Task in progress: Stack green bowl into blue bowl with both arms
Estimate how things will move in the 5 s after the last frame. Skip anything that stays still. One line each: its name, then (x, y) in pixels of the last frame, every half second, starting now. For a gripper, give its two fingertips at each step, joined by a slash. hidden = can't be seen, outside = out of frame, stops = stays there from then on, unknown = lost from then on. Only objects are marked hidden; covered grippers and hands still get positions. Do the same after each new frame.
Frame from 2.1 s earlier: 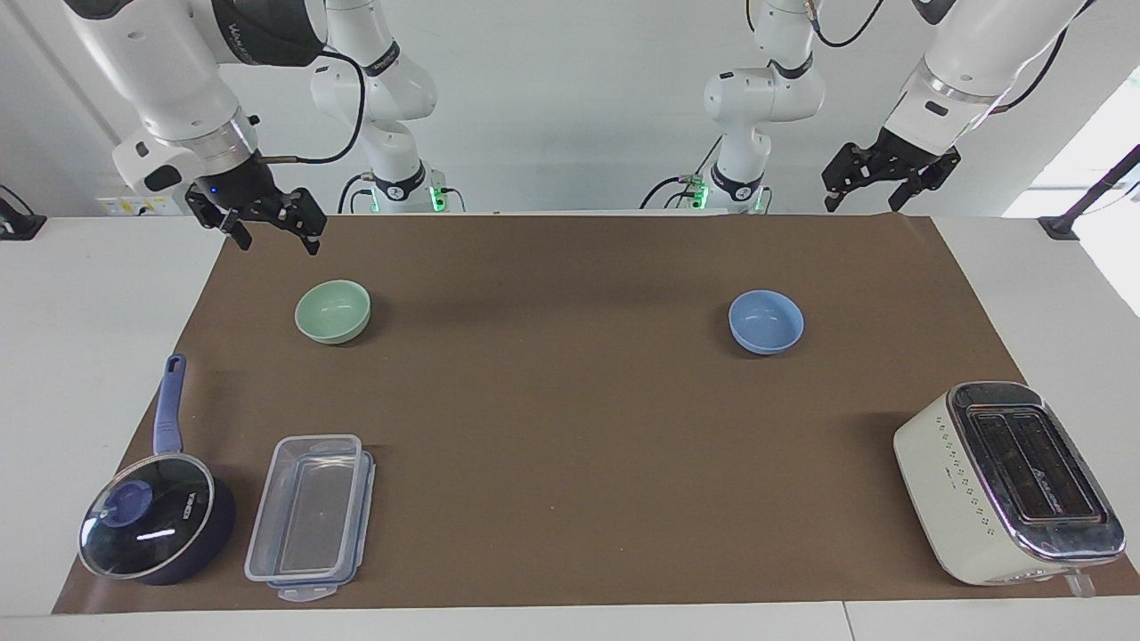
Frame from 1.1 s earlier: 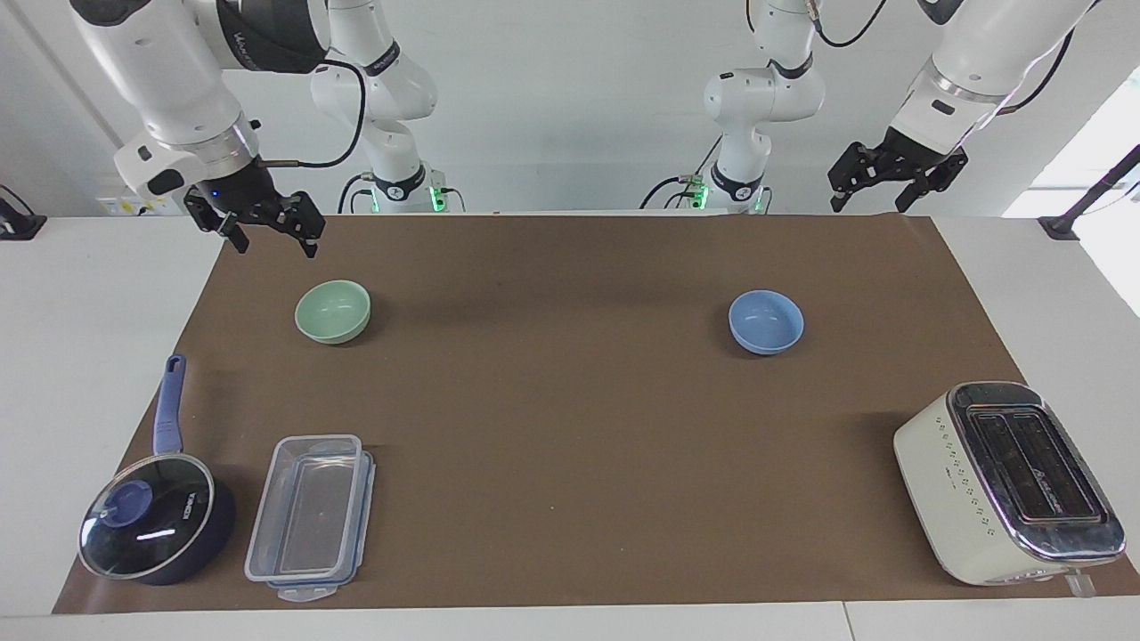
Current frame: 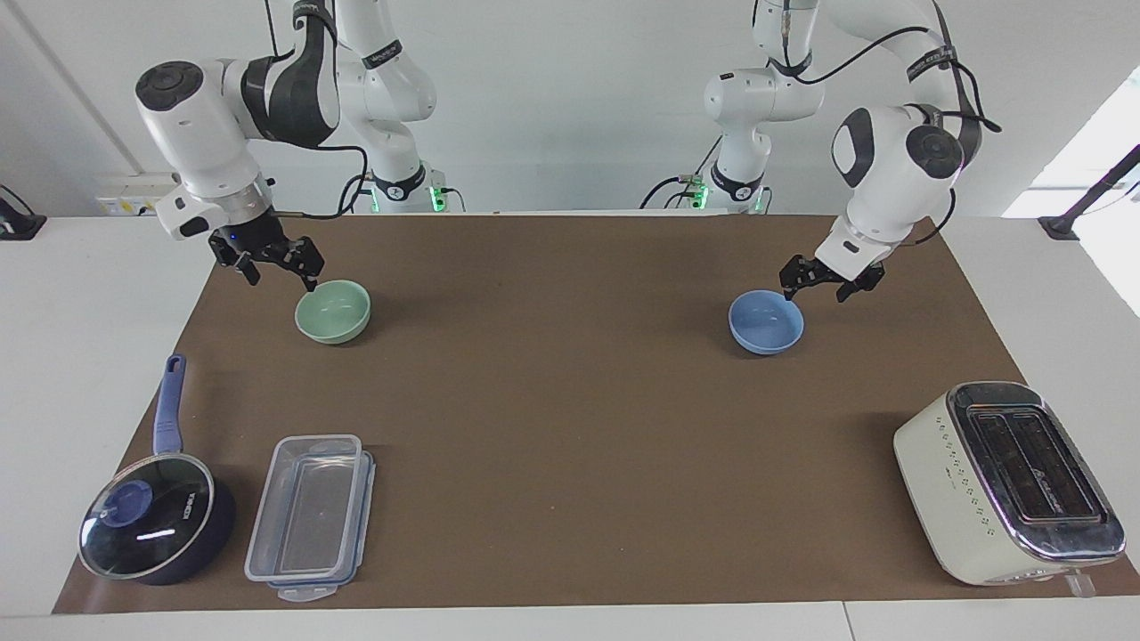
green bowl: (333, 312) (333, 312) (333, 312) (334, 312) (334, 312) (329, 309) (316, 294) (329, 286) (402, 286) (516, 290) (567, 296)
blue bowl: (766, 322) (766, 322) (766, 322) (762, 317) (708, 304) (597, 299) (578, 304) stops
robot's left gripper: (790, 296)/(839, 298) (780, 317)/(827, 320) (772, 317)/(817, 321) (789, 321)/(796, 322) (753, 310)/(756, 311) (616, 297)/(618, 298) (606, 307)/(608, 307) (604, 310)/(619, 311) (720, 303)/(767, 295) (833, 255)/(885, 251) (848, 226)/(904, 221)
robot's right gripper: (258, 282)/(311, 288) (263, 296)/(311, 299) (280, 306)/(318, 308) (299, 310)/(305, 311) (301, 311)/(303, 311) (293, 310)/(295, 310) (274, 291)/(276, 291) (281, 280)/(283, 280) (358, 279)/(360, 279) (478, 282)/(480, 282) (533, 291)/(535, 291)

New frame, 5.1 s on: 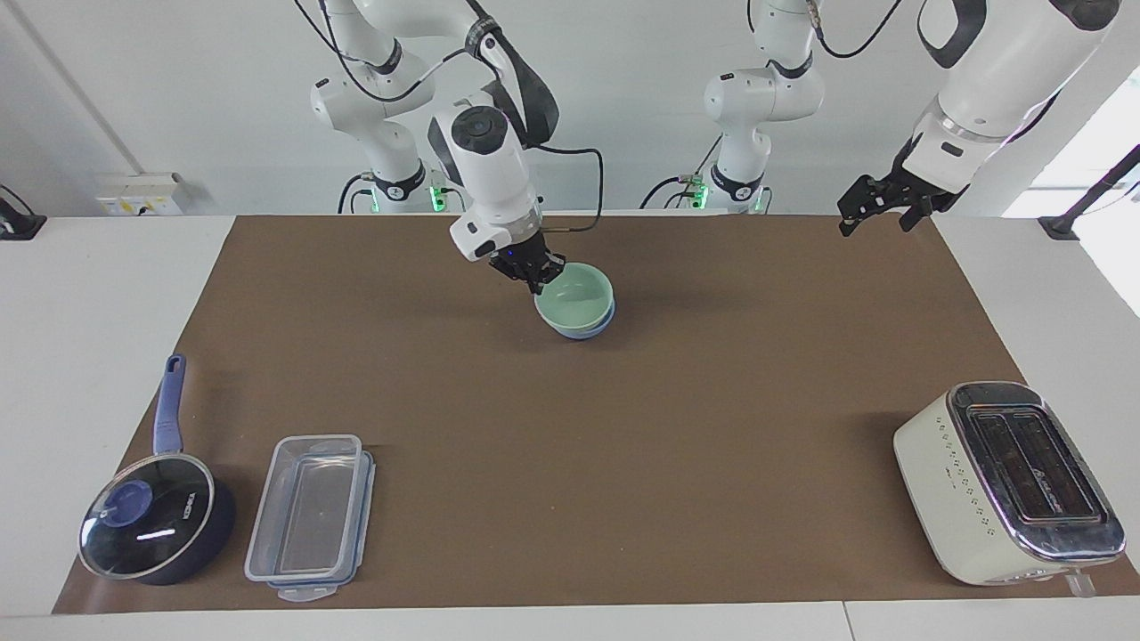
robot's right gripper: (537, 291)/(539, 291) (544, 297)/(546, 297) (545, 295)/(547, 295) (544, 292)/(546, 292) (524, 285)/(557, 287) (419, 271)/(467, 276) (333, 274)/(384, 281) (280, 260)/(335, 266) (259, 242)/(319, 250) stops

